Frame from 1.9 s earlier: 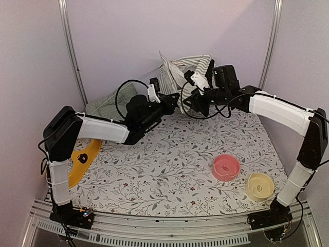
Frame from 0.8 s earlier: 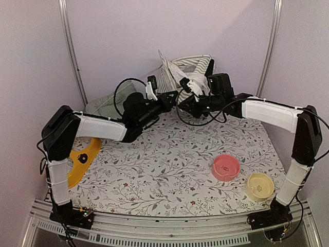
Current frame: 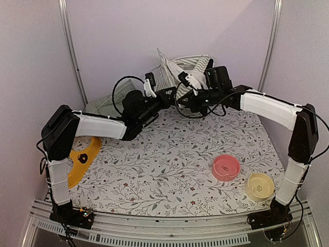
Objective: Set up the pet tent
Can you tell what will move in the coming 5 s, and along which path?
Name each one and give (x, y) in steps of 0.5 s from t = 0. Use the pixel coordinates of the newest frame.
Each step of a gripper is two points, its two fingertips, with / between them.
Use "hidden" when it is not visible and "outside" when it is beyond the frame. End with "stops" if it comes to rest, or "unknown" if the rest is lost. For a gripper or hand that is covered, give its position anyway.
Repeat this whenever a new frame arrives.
striped fabric pet tent: (186, 82) (185, 82) (184, 81) (185, 82) (186, 81) (186, 81) (185, 80) (188, 81) (194, 85) (198, 85) (199, 84)
robot's left gripper: (176, 90)/(176, 90) (177, 89)/(177, 89) (176, 88)/(176, 88) (180, 93)/(180, 93) (183, 94)/(183, 94) (184, 94)/(184, 94) (173, 91)/(181, 90) (123, 76)/(130, 74) (99, 99)/(110, 98) (112, 91)/(121, 94) (110, 102)/(119, 106)
robot's right gripper: (179, 100)/(179, 100) (179, 98)/(179, 98) (178, 95)/(179, 95) (180, 99)/(182, 98) (182, 101)/(188, 96) (184, 100)/(184, 99) (195, 94)/(195, 94) (205, 96)/(206, 96) (215, 110)/(215, 110) (223, 112)/(224, 112) (228, 109)/(228, 109)

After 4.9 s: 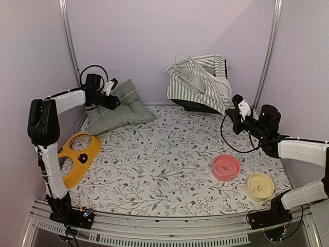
striped fabric pet tent: (199, 84) (200, 81) (202, 77) (202, 69) (190, 70) (186, 80) (189, 89) (189, 97) stops
thin white tent pole: (133, 91) (134, 89) (131, 83) (125, 78) (136, 82) (159, 118) (184, 129) (187, 131) stops
yellow double bowl holder: (74, 161) (74, 161) (83, 173) (86, 177) stops
robot's left gripper: (111, 101)/(120, 104) (110, 105)/(116, 107) (120, 103)/(120, 103) (123, 88)/(123, 88) (136, 90)/(136, 90) (163, 108)/(163, 108) (189, 96)/(189, 96) (191, 102)/(191, 102) (191, 99)/(191, 99) stops
robot's right gripper: (227, 110)/(227, 110) (230, 102)/(230, 102) (232, 98)/(232, 97) (230, 94)/(230, 94) (209, 109)/(209, 109) (206, 116)/(206, 116) (212, 116)/(218, 115) (221, 105)/(233, 105) (209, 122)/(215, 118) (191, 156)/(193, 151) (185, 148)/(185, 147)

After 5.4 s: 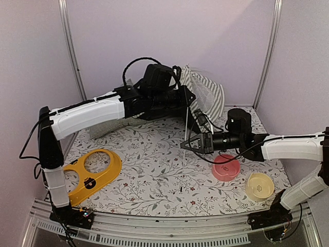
thin white tent pole: (186, 129) (182, 128) (181, 125) (179, 123) (178, 121) (176, 119) (173, 117) (172, 119) (172, 120) stops
robot's left gripper: (191, 99)/(194, 98) (166, 110)/(177, 109) (166, 149)/(174, 150) (175, 156)/(180, 157) (180, 155)/(180, 155) (178, 149)/(178, 149) (177, 147)/(177, 147) (176, 148)/(176, 148) (176, 154)/(176, 154) (176, 157)/(176, 157) (175, 158)/(175, 158)
robot's right gripper: (181, 145)/(182, 145) (178, 140)/(178, 140) (175, 131)/(175, 131) (175, 128)/(175, 128) (175, 127)/(175, 127) (188, 114)/(190, 113) (201, 82)/(210, 84) (192, 62)/(199, 63) (187, 74)/(193, 75) stops

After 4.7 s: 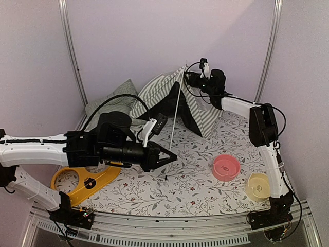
thin white tent pole: (174, 123) (173, 123) (173, 124) (174, 124) (175, 124) (173, 124) (167, 129) (163, 130) (161, 130) (162, 130) (160, 132)
robot's left gripper: (176, 158)/(176, 158) (175, 159)/(175, 159) (175, 161)/(175, 161) (176, 162)/(176, 162) (176, 164)/(176, 164) (173, 164)/(173, 164) (159, 179)/(159, 179) (154, 180)/(154, 180) (154, 179)/(154, 179) (156, 178)/(156, 178) (155, 181)/(155, 181)
robot's right gripper: (184, 72)/(190, 73) (188, 64)/(195, 65) (185, 69)/(191, 70) (184, 68)/(191, 68) (184, 68)/(188, 69) (184, 69)/(185, 69) (185, 67)/(186, 67) (182, 67)/(185, 67) (182, 67)/(188, 66) (183, 68)/(186, 67) (185, 69)/(185, 69)

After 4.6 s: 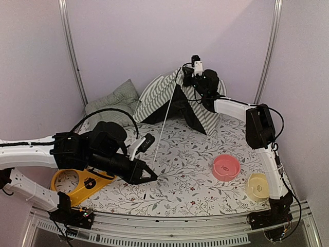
striped fabric pet tent: (183, 99) (184, 100) (185, 100) (185, 100) (183, 99) (183, 96) (183, 93) (182, 89) (181, 85) stops
thin white tent pole: (162, 130) (158, 133) (154, 135) (158, 128) (162, 121) (166, 112) (170, 103) (171, 91) (171, 78) (171, 74) (171, 70)
robot's left gripper: (156, 179)/(156, 179) (154, 183)/(154, 183) (144, 185)/(144, 185) (151, 169)/(151, 169) (162, 158)/(162, 158) (166, 146)/(166, 146) (172, 131)/(172, 131) (172, 97)/(172, 97) (177, 98)/(177, 98) (178, 90)/(178, 90) (179, 90)/(179, 90)
robot's right gripper: (184, 68)/(185, 68) (186, 68)/(186, 68) (186, 74)/(187, 74) (183, 82)/(183, 81) (174, 92)/(174, 91) (172, 100)/(173, 100) (172, 103)/(173, 102) (171, 116)/(172, 115) (179, 126)/(183, 118) (174, 114)/(188, 103) (164, 106)/(179, 96)

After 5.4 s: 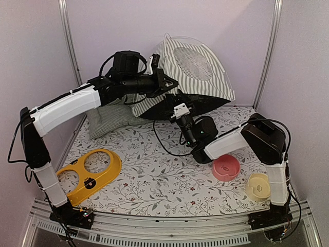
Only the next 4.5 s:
striped fabric pet tent: (181, 81) (181, 81) (181, 81) (181, 83) (181, 87) (182, 88) (181, 89) (179, 89) (178, 89) (162, 88)
thin white tent pole: (171, 65) (170, 64) (169, 65) (168, 68) (167, 72) (167, 75) (165, 74) (164, 74) (162, 74) (160, 65)
robot's left gripper: (177, 84)/(177, 84) (177, 82)/(177, 82) (176, 80)/(176, 80) (176, 83)/(176, 83) (173, 85)/(173, 85) (173, 87)/(173, 87) (169, 88)/(169, 88) (169, 85)/(169, 85) (168, 84)/(168, 84) (167, 72)/(167, 72)
robot's right gripper: (165, 97)/(179, 90) (164, 93)/(178, 87) (164, 90)/(176, 85) (170, 96)/(171, 96) (174, 106)/(174, 106) (175, 110)/(175, 110) (174, 112)/(174, 112) (174, 111)/(174, 111) (173, 111)/(173, 111) (169, 98)/(169, 98)

